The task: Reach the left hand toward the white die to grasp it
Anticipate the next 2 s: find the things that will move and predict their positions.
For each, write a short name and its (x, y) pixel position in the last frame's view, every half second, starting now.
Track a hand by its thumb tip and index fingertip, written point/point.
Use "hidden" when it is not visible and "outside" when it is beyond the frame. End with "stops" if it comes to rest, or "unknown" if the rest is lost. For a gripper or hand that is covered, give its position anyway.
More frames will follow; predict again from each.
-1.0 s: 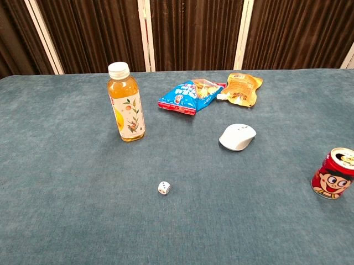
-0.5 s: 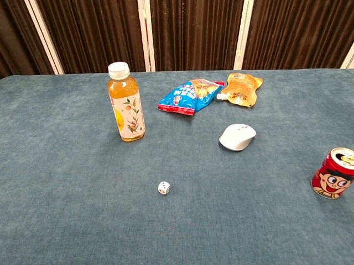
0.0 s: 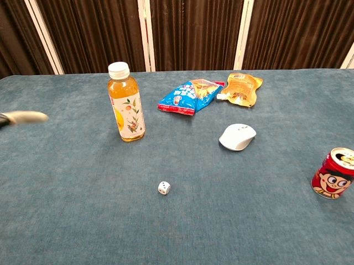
left robot hand: (0, 161)/(48, 118) (79, 189)/(125, 153) (123, 208)/(165, 176) (124, 220)/(169, 185) (109, 232)/(157, 197)

